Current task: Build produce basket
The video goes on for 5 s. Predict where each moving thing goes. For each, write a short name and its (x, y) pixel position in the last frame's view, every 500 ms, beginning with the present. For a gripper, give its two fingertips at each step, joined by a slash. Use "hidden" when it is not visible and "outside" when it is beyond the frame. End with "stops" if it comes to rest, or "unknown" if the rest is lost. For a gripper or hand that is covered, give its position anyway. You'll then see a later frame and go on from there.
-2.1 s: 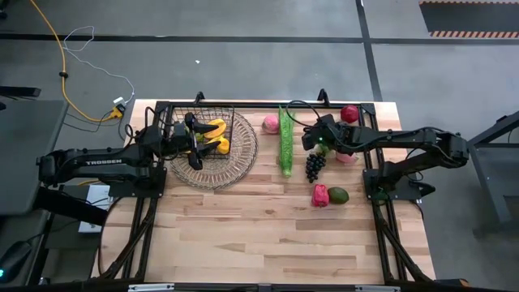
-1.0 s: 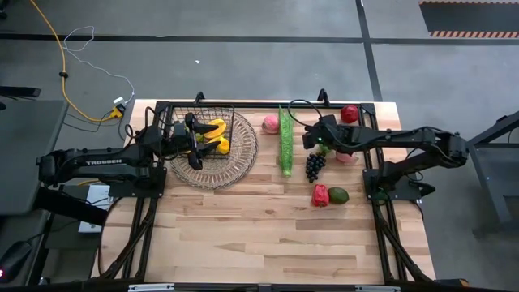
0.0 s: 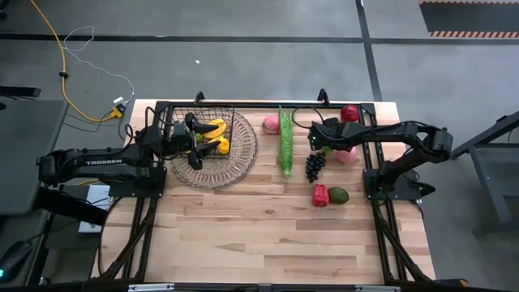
green apple: (326, 145) (312, 140) (297, 134) (283, 128) (278, 131) (273, 139) (272, 145) (272, 147) (272, 149) (269, 143) (251, 133)
robot's left gripper: (218, 127)/(221, 141) (219, 128)/(221, 141) (219, 128)/(221, 142) (219, 129)/(221, 143) (222, 131)/(224, 145) (240, 135)/(242, 153) (262, 139)/(265, 159) (270, 143)/(272, 163) (271, 145)/(272, 164) (269, 143)/(271, 157) (254, 132)/(257, 147)
robot's right gripper: (321, 142)/(339, 138) (323, 141)/(339, 137) (302, 128)/(316, 120) (279, 135)/(288, 123) (276, 138)/(283, 125) (274, 146)/(277, 131) (273, 153)/(275, 137) (273, 156)/(275, 139) (273, 158)/(274, 142) (275, 158)/(277, 141) (279, 154)/(282, 137)

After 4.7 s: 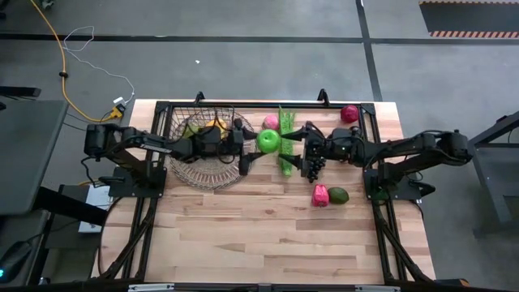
green apple: (268, 141) (240, 128) (229, 129) (217, 129) (212, 128) (211, 128) (210, 129) (207, 131) (202, 134) (203, 135) (206, 136)
robot's left gripper: (265, 139)/(267, 154) (237, 125)/(242, 139) (211, 124)/(217, 136) (212, 130)/(217, 142) (207, 128)/(213, 139) (206, 128)/(213, 139) (206, 128)/(213, 139) (201, 132)/(209, 142) (191, 140)/(200, 148) (193, 133)/(204, 143) (199, 124)/(211, 136)
robot's right gripper: (278, 154)/(281, 137) (280, 150)/(285, 134) (292, 133)/(303, 119) (309, 134)/(316, 120) (309, 135)/(315, 121) (309, 134)/(316, 120) (308, 136)/(315, 123) stops

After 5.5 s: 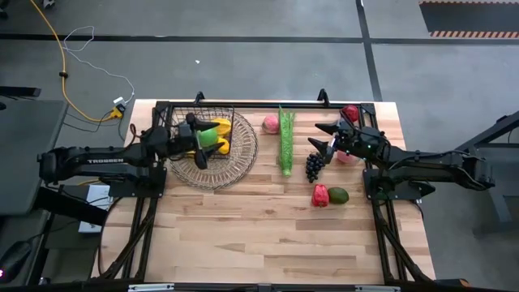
robot's right gripper: (308, 138)/(314, 125) (319, 120)/(332, 116) (343, 115)/(360, 116) (344, 114)/(361, 114) (341, 115)/(361, 114) (339, 115)/(358, 117) (344, 113)/(363, 117) (340, 110)/(357, 117) (341, 109)/(358, 116) (341, 114)/(359, 118) (344, 115)/(358, 119)

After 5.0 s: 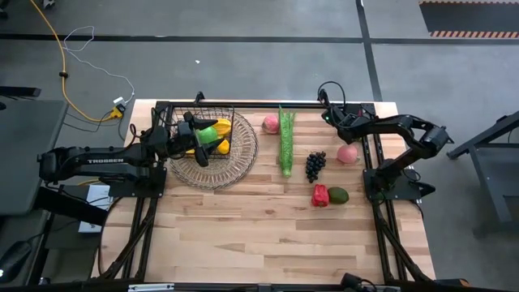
red pomegranate: (351, 113) (352, 110) (350, 110) (348, 111) (347, 112) (345, 118) (344, 125) (344, 131) hidden hidden hidden
robot's right gripper: (344, 115)/(358, 119) (343, 117)/(351, 118) (339, 110)/(345, 111) (346, 96)/(349, 96) (345, 98)/(345, 98) (349, 103)/(349, 103) (343, 112)/(343, 112) (339, 121)/(339, 121) (338, 124)/(338, 124) (347, 126)/(347, 126) (335, 121)/(343, 120)

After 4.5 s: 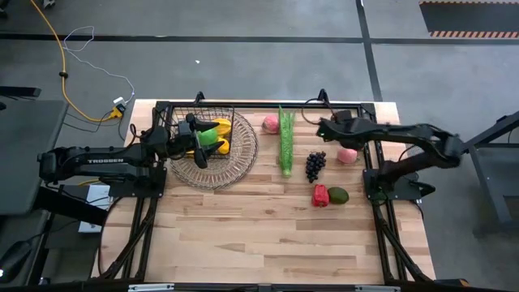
red pomegranate: hidden hidden hidden (340, 120) (340, 121) (341, 122) (340, 123) (320, 125) (291, 130) (271, 141) (267, 147)
robot's left gripper: (219, 124)/(224, 141) (218, 122)/(223, 139) (219, 122)/(223, 140) (219, 122)/(224, 140) (219, 123)/(224, 140) (219, 123)/(224, 140) (219, 123)/(224, 140) (221, 128)/(225, 146) (229, 131)/(232, 149) (253, 139)/(256, 158) (260, 144)/(262, 163)
robot's right gripper: (347, 126)/(347, 126) (335, 121)/(343, 120) (331, 115)/(349, 113) (336, 113)/(354, 114) (331, 118)/(348, 118) (332, 121)/(349, 120) (333, 122)/(347, 121) (317, 119)/(331, 113) (283, 131)/(289, 121) (263, 144)/(267, 132) (261, 153)/(263, 138)

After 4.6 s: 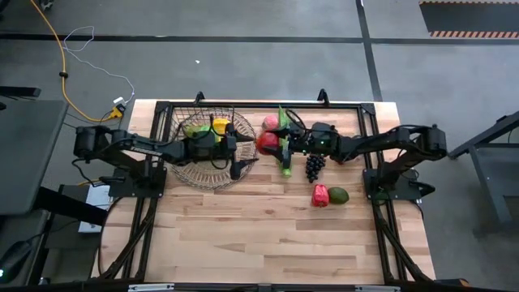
red pomegranate: (268, 144) (267, 148) (266, 153) (265, 154) (265, 153) (265, 153) (265, 151) (262, 148) (238, 141) (215, 136) (210, 137)
robot's left gripper: (255, 140)/(258, 158) (261, 146)/(262, 164) (269, 151)/(269, 169) (270, 153)/(269, 168) (268, 149)/(268, 163) (267, 150)/(267, 164) (267, 149)/(267, 163) (265, 147)/(267, 161) (242, 135)/(244, 149) (218, 133)/(219, 148) (216, 133)/(217, 148)
robot's right gripper: (262, 147)/(265, 134) (260, 154)/(262, 139) (261, 160)/(261, 144) (261, 160)/(261, 144) (262, 158)/(263, 142) (263, 156)/(264, 140) (262, 157)/(264, 141) (263, 157)/(267, 135) (277, 160)/(281, 137) (280, 152)/(285, 131) (311, 137)/(319, 119)

